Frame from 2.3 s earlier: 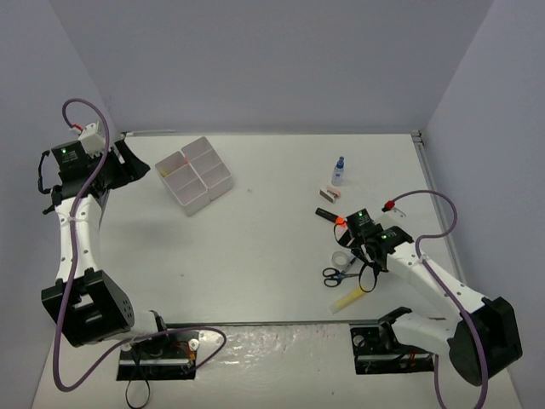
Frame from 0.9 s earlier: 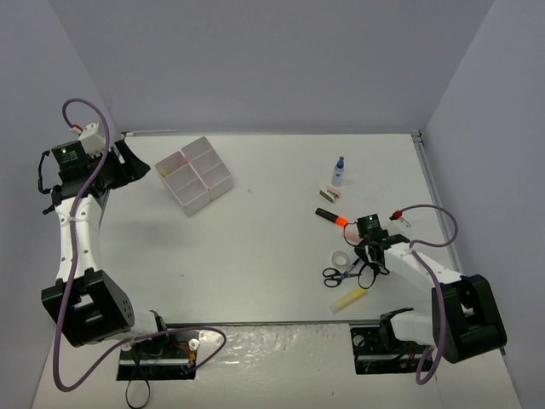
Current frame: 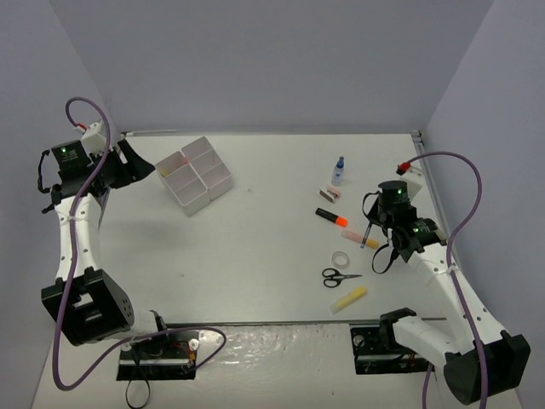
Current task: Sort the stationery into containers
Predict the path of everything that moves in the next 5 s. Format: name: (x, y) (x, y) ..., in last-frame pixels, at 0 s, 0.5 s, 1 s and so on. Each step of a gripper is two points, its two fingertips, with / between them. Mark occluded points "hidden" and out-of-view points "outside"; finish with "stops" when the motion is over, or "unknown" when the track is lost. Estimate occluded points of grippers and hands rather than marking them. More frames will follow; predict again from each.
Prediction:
blue pen: (370, 226) (326, 189) (228, 165) (200, 165) (191, 164) (181, 163) hidden hidden hidden hidden hidden
robot's left gripper: (137, 172)/(153, 167) (169, 161)/(186, 164) (187, 161)/(202, 166) (195, 164)/(208, 168) (196, 162)/(201, 163) (189, 165)/(193, 166) (166, 148)/(170, 149) (157, 147)/(161, 146) (163, 152)/(167, 151) (159, 155)/(176, 154) (154, 144)/(173, 142)
robot's right gripper: (374, 208)/(378, 210) (318, 164)/(323, 164) (216, 148)/(220, 147) (191, 148)/(195, 147) (187, 148)/(190, 147) (183, 154)/(200, 150) (232, 143)/(252, 140) (247, 154)/(268, 151) (262, 152)/(284, 150) (272, 157)/(298, 155) (284, 161)/(312, 160)

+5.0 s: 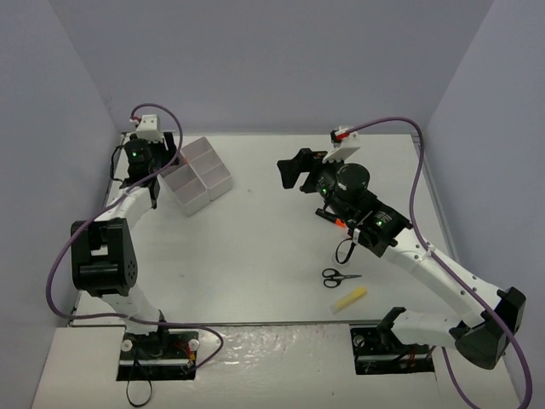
robot's left gripper: (155, 147)/(174, 146) (152, 142)/(172, 142) (162, 157)/(181, 158) (167, 166)/(185, 168) (169, 171)/(187, 173) (172, 182)/(189, 183) stops
robot's right gripper: (280, 161)/(307, 159) (311, 171)/(341, 174) (325, 168)/(359, 171) (334, 201)/(364, 206) (366, 201)/(390, 220) (364, 215)/(381, 238) (368, 214)/(381, 240) (369, 215)/(381, 241) (370, 217)/(381, 243) stops

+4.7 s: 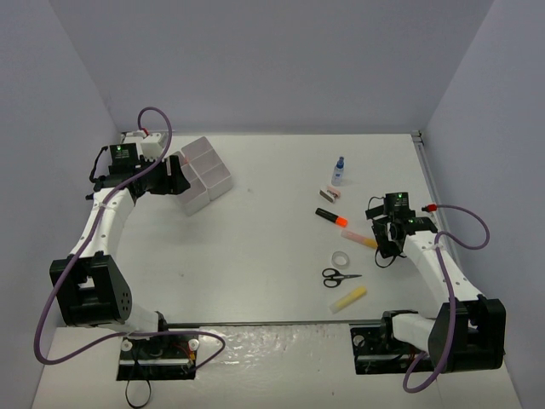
pale orange highlighter with pink cap: (360, 239) (360, 239) (360, 239) (360, 239) (360, 234) (361, 231) (369, 228) (373, 200) (341, 166) (278, 151) (222, 155)
robot's left gripper: (171, 184)/(189, 185) (171, 184)/(189, 185) (171, 184)/(189, 185) (171, 184)/(188, 185) (170, 184)/(188, 185) (169, 182)/(187, 183) (169, 176)/(187, 178) (162, 174)/(181, 175) (171, 172)/(187, 174) (200, 166)/(215, 174) (208, 158)/(225, 171)
robot's right gripper: (370, 219)/(380, 246) (370, 220)/(379, 247) (369, 221)/(378, 248) (364, 229)/(371, 256) (361, 229)/(363, 236) (363, 227)/(365, 233) (372, 222)/(376, 228) (374, 192)/(379, 197) (367, 170)/(374, 172) (260, 139)/(267, 138) (218, 153)/(225, 152)

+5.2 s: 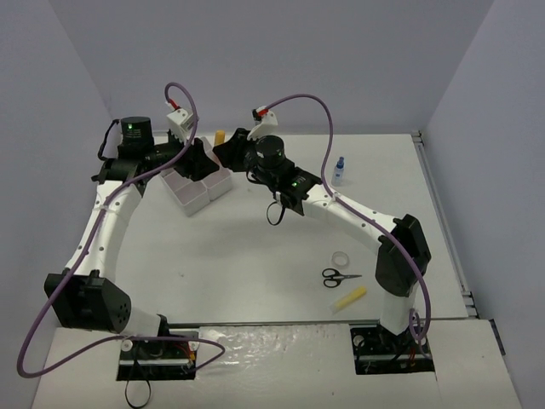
pale orange highlighter with pink cap: (217, 153) (212, 153) (212, 150) (208, 142) (201, 135) (198, 136) (197, 138) hidden (188, 158) stops
robot's left gripper: (207, 157)/(220, 167) (206, 154)/(218, 163) (215, 155)/(220, 158) (208, 146)/(213, 148) (194, 141)/(199, 142) (197, 139)/(203, 140) (193, 137)/(206, 139) (190, 121)/(205, 124) (199, 125)/(213, 128) (200, 131)/(214, 135) (198, 133)/(212, 138)
robot's right gripper: (215, 149)/(221, 149) (210, 149)/(216, 149) (211, 147)/(217, 148) (232, 134)/(248, 139) (253, 140)/(269, 143) (266, 141)/(283, 144) (275, 150)/(301, 151) (330, 183)/(356, 191) (340, 200)/(363, 210) (340, 198)/(365, 194) (330, 229)/(347, 213)

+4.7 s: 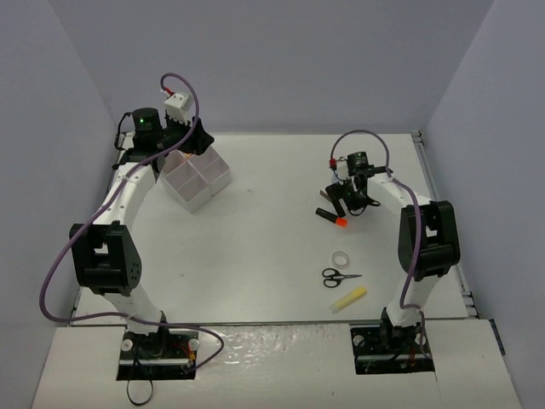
black highlighter with orange cap: (331, 217) (331, 217) (331, 217) (303, 187) (269, 165) (238, 155) (227, 153) (218, 147) (207, 140) (195, 132) (196, 136)
robot's left gripper: (199, 134)/(213, 139) (197, 133)/(212, 139) (197, 136)/(212, 141) (203, 145)/(218, 149) (217, 132)/(226, 133) (217, 128)/(226, 129) (219, 135)/(229, 136) (223, 140)/(226, 141) (208, 135)/(212, 136) (192, 128)/(196, 128) (193, 123)/(197, 125)
robot's right gripper: (340, 216)/(362, 206) (331, 228)/(346, 213) (335, 222)/(340, 218) (315, 199)/(321, 194) (236, 163)/(243, 158) (228, 161)/(235, 157) (225, 159)/(232, 155) (222, 164)/(230, 160) (218, 174)/(245, 158) (254, 172)/(285, 158) (295, 172)/(329, 170)

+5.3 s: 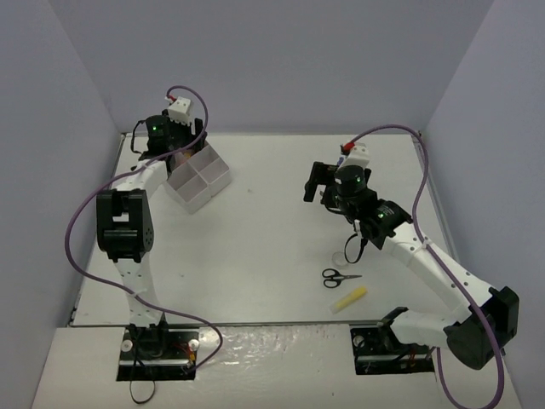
yellow highlighter: (348, 300) (348, 300) (348, 300) (348, 300) (343, 295) (346, 285) hidden (235, 147) (229, 146) (225, 144) (225, 144)
robot's left gripper: (187, 128)/(206, 133) (181, 121)/(203, 126) (179, 129)/(202, 134) (178, 128)/(201, 133) (177, 128)/(201, 133) (180, 130)/(203, 134) (199, 133)/(216, 140) (222, 152)/(234, 168) (220, 150)/(234, 166) (223, 150)/(229, 155) (215, 144)/(219, 146)
robot's right gripper: (307, 185)/(340, 189) (334, 245)/(362, 268) (350, 273)/(368, 304) (347, 282)/(361, 308) (348, 290)/(352, 296) (350, 249)/(354, 256) (316, 163)/(324, 166) (239, 140)/(247, 141) (224, 135)/(231, 136) (219, 136)/(226, 137) (210, 137)/(238, 139)

